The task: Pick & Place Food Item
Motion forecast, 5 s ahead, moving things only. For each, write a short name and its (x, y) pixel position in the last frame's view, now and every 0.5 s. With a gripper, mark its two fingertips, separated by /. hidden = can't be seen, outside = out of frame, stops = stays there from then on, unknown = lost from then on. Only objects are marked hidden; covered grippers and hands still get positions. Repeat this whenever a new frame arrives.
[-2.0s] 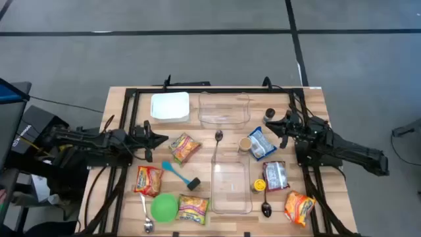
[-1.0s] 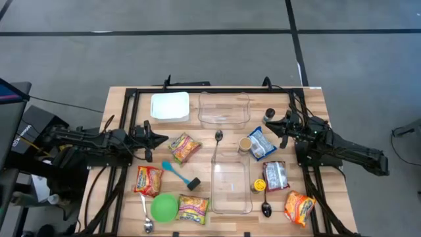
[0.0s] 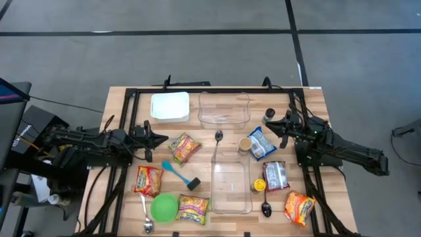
robot's left gripper: (169, 137)/(169, 137) (169, 138)/(169, 138) (169, 138)/(169, 138) (169, 137)/(169, 137) (166, 133)/(166, 133) (158, 125)/(158, 125) (145, 118)/(145, 118) (141, 116)/(141, 116) (145, 118)/(145, 118) (149, 117)/(149, 117) (150, 118)/(150, 118)
robot's right gripper: (266, 124)/(266, 123) (266, 124)/(266, 123) (266, 124)/(266, 123) (266, 124)/(266, 123) (266, 123)/(266, 122) (279, 111)/(279, 109) (296, 91)/(297, 90) (292, 90)/(293, 89) (280, 98)/(281, 97) (274, 106)/(275, 106) (274, 108)/(274, 108)

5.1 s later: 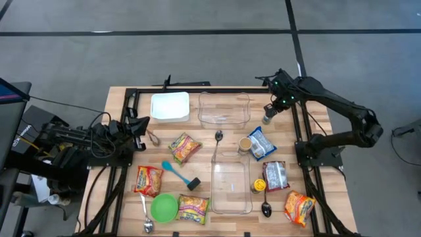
robot's right gripper: (274, 108)/(274, 108) (272, 110)/(275, 109) (269, 111)/(278, 106) (262, 109)/(271, 104) (263, 110)/(272, 105) (264, 114)/(273, 109) stops

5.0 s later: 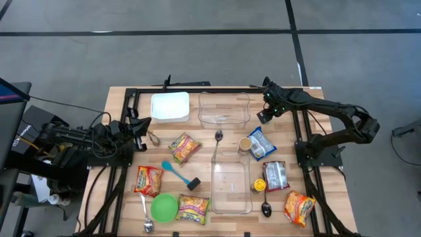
black-capped spice jar: (268, 116) (262, 105) (250, 94) (241, 93) (236, 98) (231, 103) (232, 107) stops
robot's right gripper: (264, 115)/(270, 111) (262, 104)/(269, 101) (247, 92)/(253, 87) (237, 89)/(243, 84) (225, 94)/(230, 89) (226, 103)/(231, 98) (228, 105)/(233, 100) stops

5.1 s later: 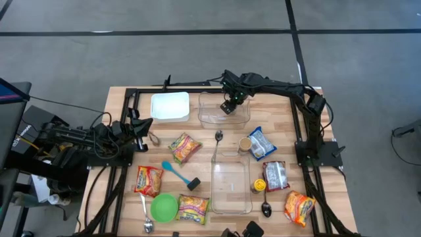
robot's right gripper: (229, 107)/(235, 102) (229, 107)/(235, 101) (229, 107)/(235, 100) (228, 104)/(234, 98) (229, 102)/(235, 96) (230, 105)/(235, 98) (237, 95)/(240, 90) (243, 92)/(245, 90) (236, 113)/(237, 112) (234, 119)/(234, 118) (230, 114)/(230, 113)

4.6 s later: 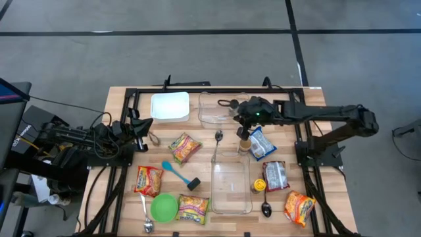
robot's left gripper: (153, 119)/(153, 119) (161, 114)/(161, 114) (168, 107)/(168, 107) (176, 121)/(176, 121) (166, 140)/(166, 140) (162, 131)/(162, 131) (159, 129)/(159, 129) (151, 128)/(151, 128) (147, 128)/(147, 129) (144, 129)/(149, 130) (146, 133)/(151, 133)
robot's right gripper: (234, 119)/(234, 118) (230, 113)/(230, 112) (232, 102)/(233, 101) (237, 98)/(238, 98) (236, 104)/(236, 103) (233, 108)/(234, 108) (231, 105)/(231, 104) stops

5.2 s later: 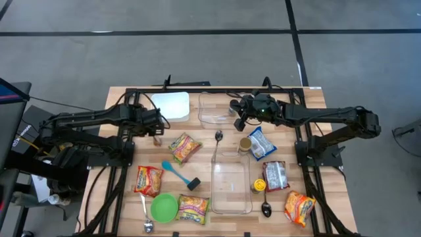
robot's left gripper: (146, 133)/(152, 133) (150, 133)/(155, 133) (151, 133)/(156, 133) (149, 133)/(156, 134) (148, 134)/(157, 134) (149, 133)/(157, 133) (150, 134)/(158, 134) (152, 134)/(156, 134) (154, 132)/(154, 132) (153, 130)/(153, 130) (156, 127)/(156, 127)

